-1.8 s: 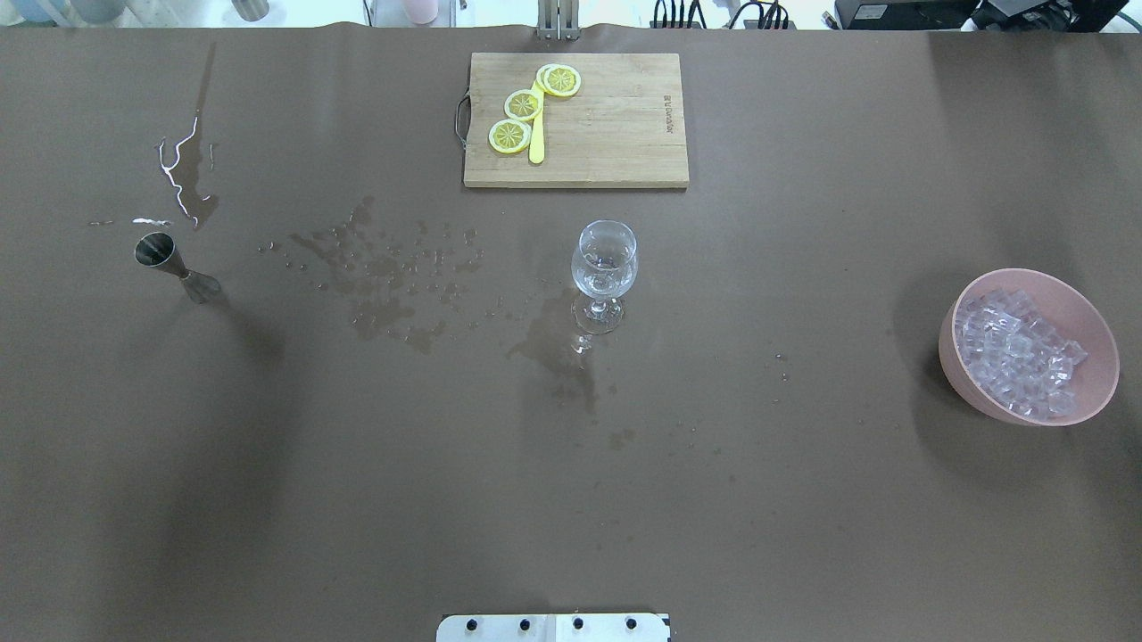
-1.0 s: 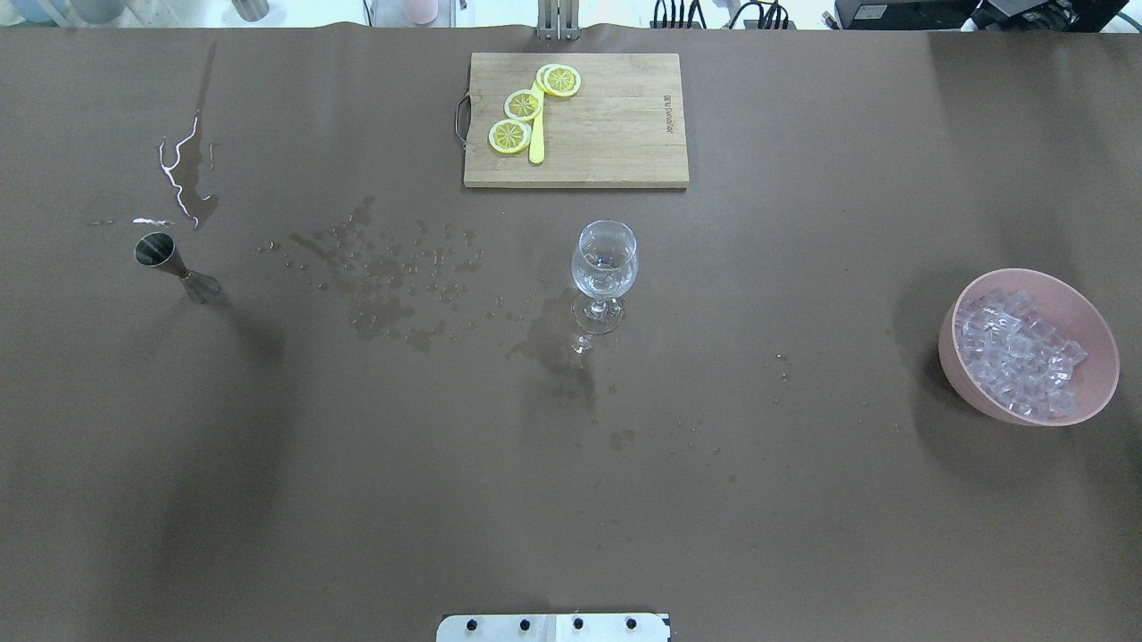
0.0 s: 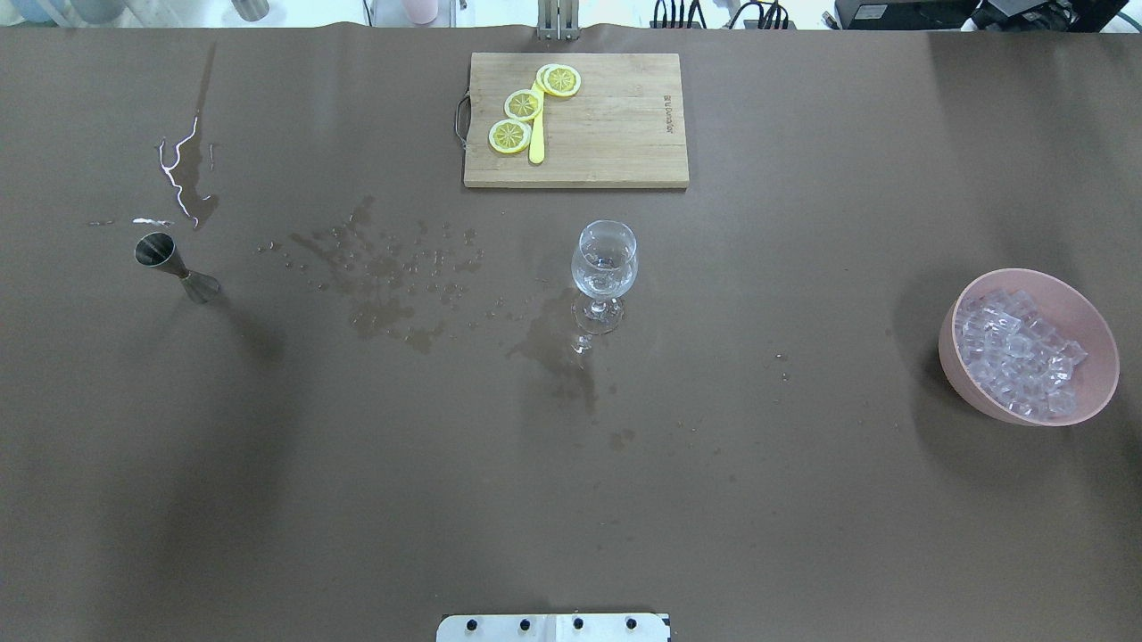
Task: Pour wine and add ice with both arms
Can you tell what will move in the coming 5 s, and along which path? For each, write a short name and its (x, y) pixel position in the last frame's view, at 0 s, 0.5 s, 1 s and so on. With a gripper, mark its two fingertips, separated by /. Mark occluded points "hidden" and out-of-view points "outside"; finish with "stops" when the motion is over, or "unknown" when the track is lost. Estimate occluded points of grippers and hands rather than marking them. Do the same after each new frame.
robot's left gripper: outside outside outside outside outside/(41, 172) (88, 263)/(172, 245) (107, 296)/(188, 276) (112, 311)/(188, 289) (139, 304)/(210, 282) stops

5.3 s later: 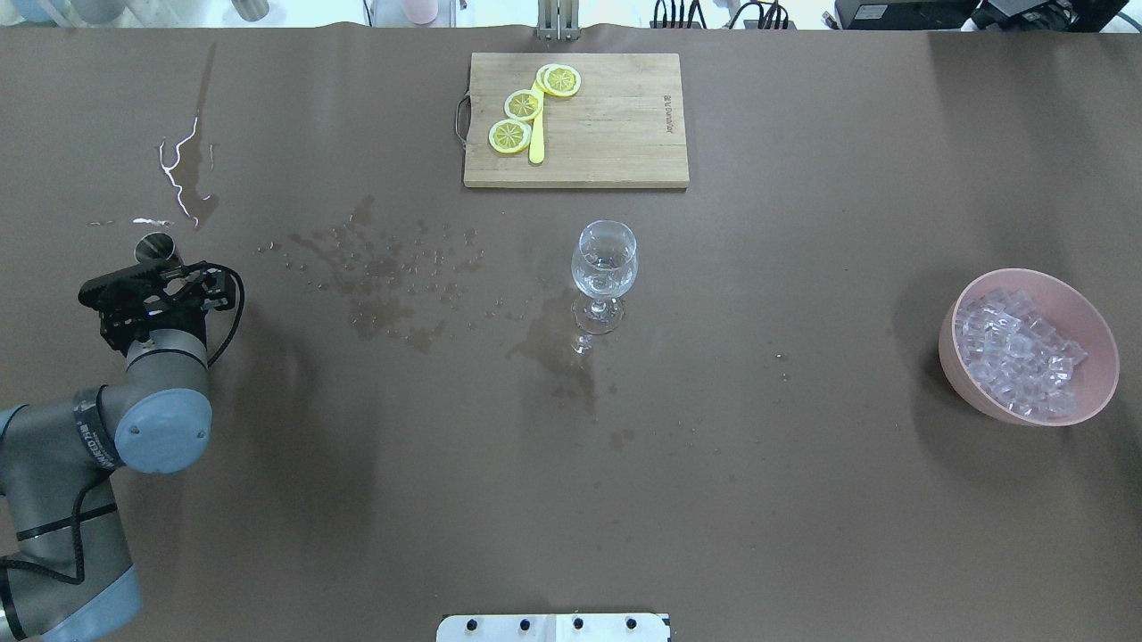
steel jigger: (178, 269) (178, 269) (178, 269) (178, 269) (182, 248) (185, 197) (266, 161) (386, 180) (444, 202) (502, 225) (540, 241)
robot's left gripper: (139, 289)/(205, 268) (163, 271)/(224, 250) (154, 269)/(213, 250) (155, 268)/(204, 252) (177, 246)/(192, 241) (187, 192)/(204, 187) (276, 145)/(294, 142) (396, 180)/(415, 182) (476, 250)/(492, 256) (519, 242)/(535, 249) (541, 245)/(557, 253)

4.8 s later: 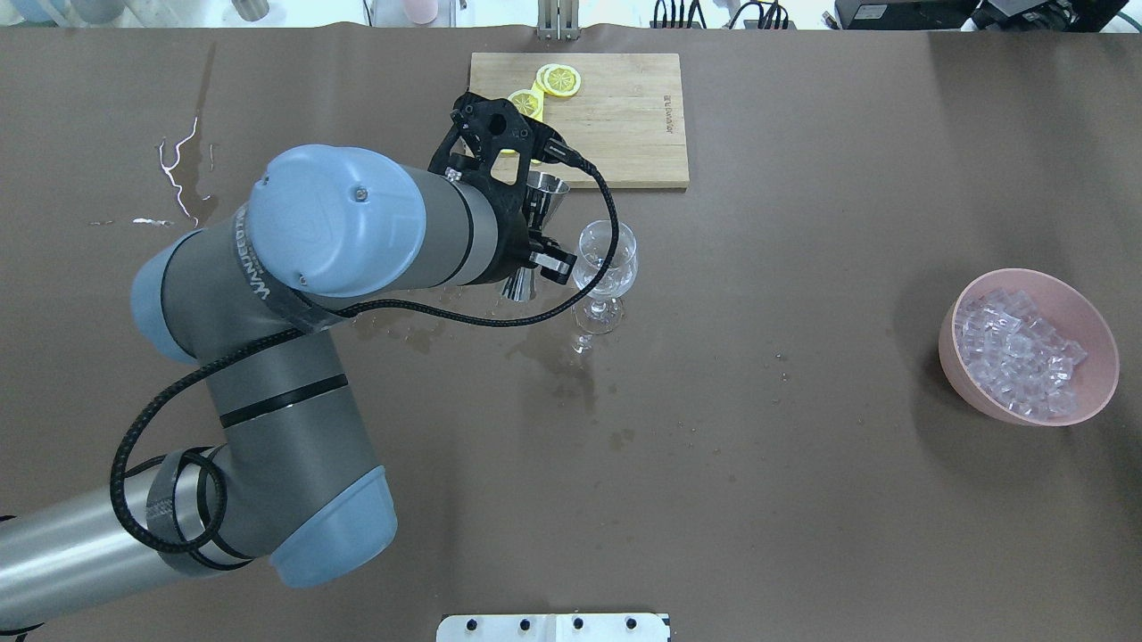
steel jigger: (534, 237) (547, 246) (557, 255) (562, 258) (566, 261) (569, 262) (572, 264) (567, 261) (560, 257) (513, 238) (412, 199)
robot's left gripper: (533, 240)/(549, 248) (541, 249)/(557, 258) (544, 268)/(560, 277) (555, 267)/(571, 277) (557, 268)/(573, 278) (533, 274)/(548, 286) (544, 267)/(558, 281) (531, 259)/(544, 274) (522, 258)/(536, 272) (486, 251)/(503, 260) (414, 207)/(434, 211)

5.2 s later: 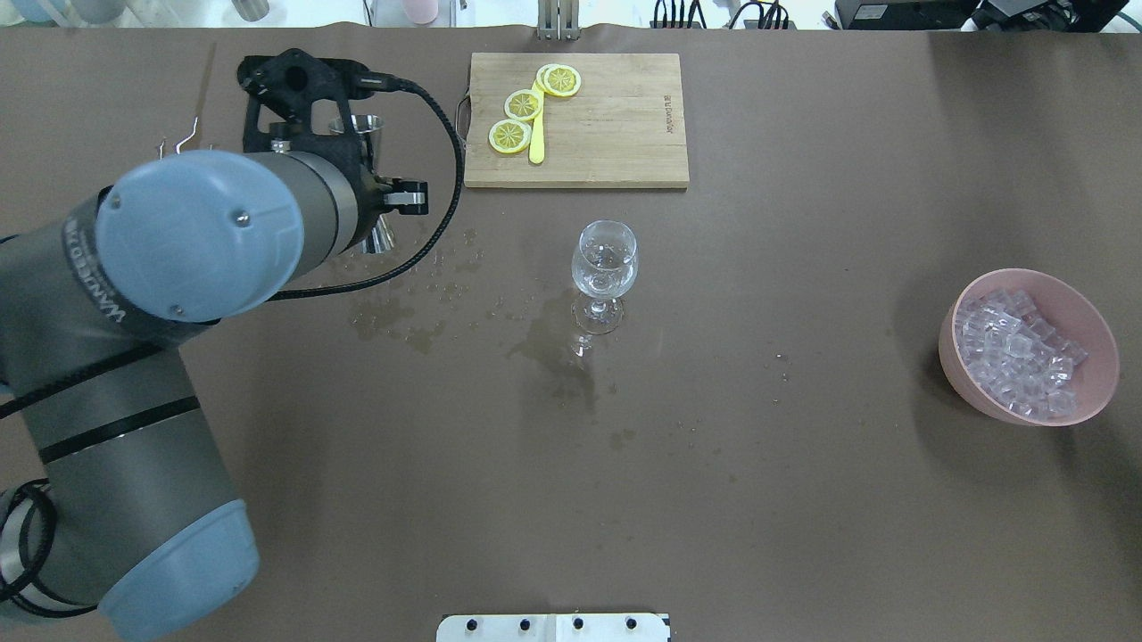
steel jigger: (369, 184) (280, 196) (246, 220) (247, 253) (253, 267) (259, 282) (261, 289) stops
robot's left gripper: (362, 188)/(382, 189) (266, 196)/(285, 193) (241, 213)/(259, 208) (240, 246)/(256, 241) (243, 266)/(258, 261) (253, 272)/(268, 268) (237, 281)/(283, 267) (218, 284)/(289, 265) (194, 295)/(271, 277) (195, 282)/(279, 272) (149, 226)/(239, 229)
robot's right gripper: outside outside (1125, 283)/outside (1075, 305)/(1140, 296) (1063, 310)/(1128, 302) (1062, 310)/(1127, 302) (1060, 309)/(1125, 300) (1060, 308)/(1125, 299) (1060, 308)/(1125, 299) (1047, 314)/(1111, 303) (997, 341)/(1058, 320)

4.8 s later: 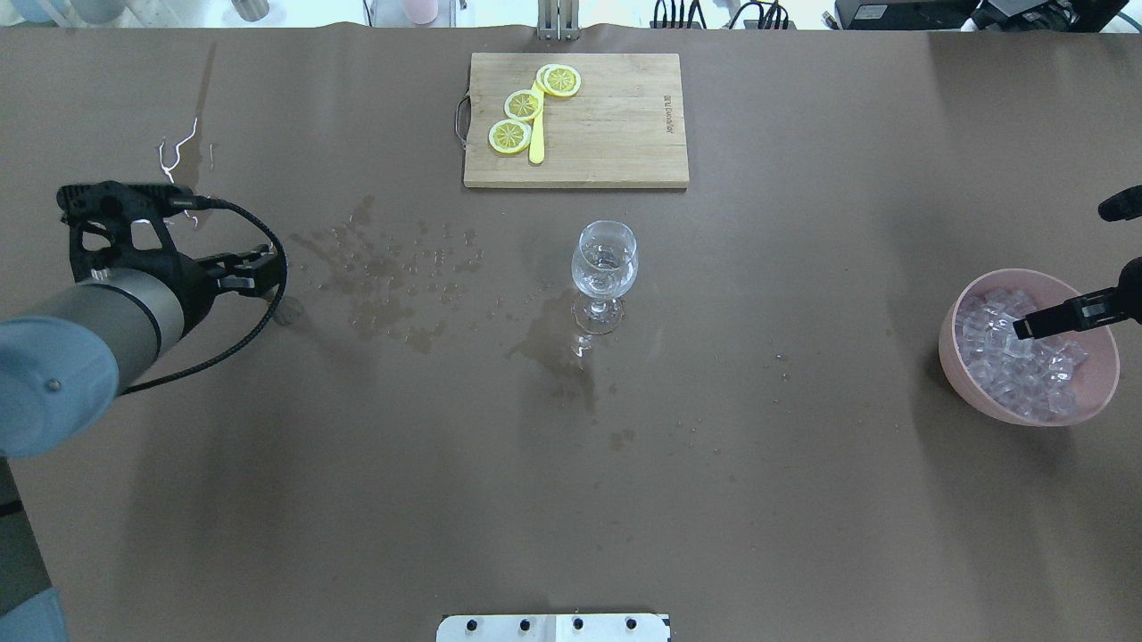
clear ice cube: (1010, 353) (1010, 353) (1010, 353) (1010, 353) (1010, 353) (1010, 353) (1016, 343) (1008, 299) (925, 224) (783, 199) (676, 228)
robot's left gripper: (174, 252)/(262, 251) (140, 215)/(230, 218) (138, 205)/(229, 212) (138, 204)/(228, 211) (137, 203)/(228, 210) (133, 200)/(224, 206) (133, 200)/(224, 206) (75, 161)/(169, 171) outside/(83, 126) outside/(22, 138) outside
robot's right gripper: (1020, 329)/(1082, 313) (985, 343)/(1046, 321) (990, 347)/(1046, 327) (996, 347)/(1034, 334) (998, 348)/(1036, 335) (1003, 347)/(1030, 338) (1007, 341)/(1028, 334) (999, 294)/(1020, 290) (925, 205)/(948, 205) (766, 184)/(791, 188) (655, 220)/(681, 225)

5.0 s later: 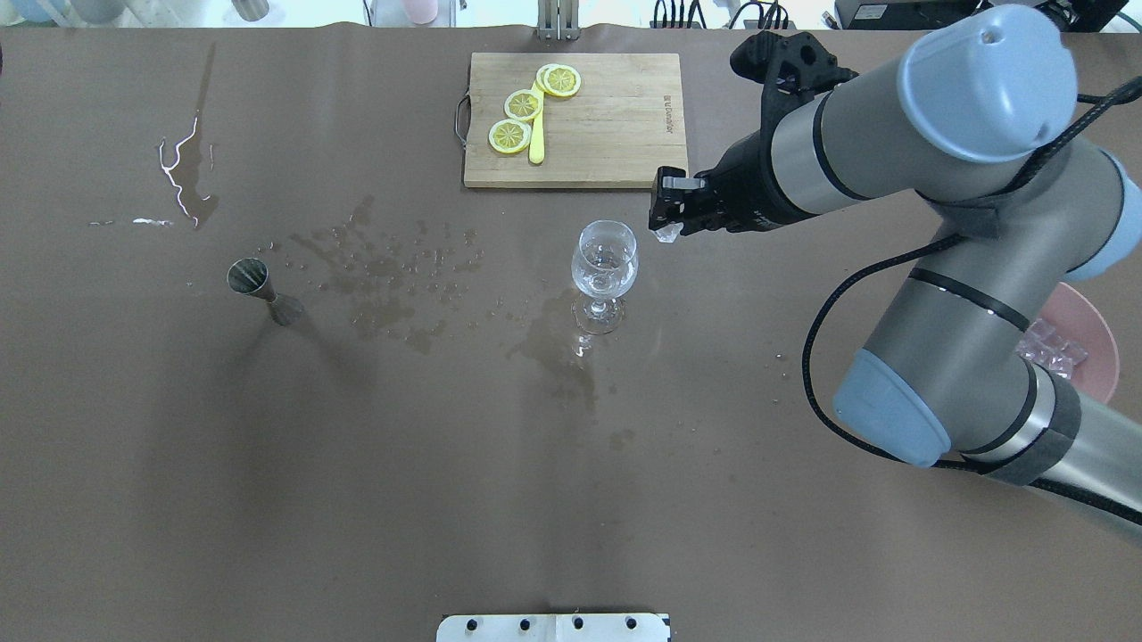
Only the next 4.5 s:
clear ice cube: (667, 232) (636, 242) (617, 241) (612, 252) (607, 264) stops
robot's right gripper: (651, 222)/(678, 227) (617, 234)/(643, 238) (604, 232)/(630, 236) (589, 232)/(648, 239) (639, 202)/(715, 213) (838, 164)/(910, 167) (1084, 200)/outside outside outside outside

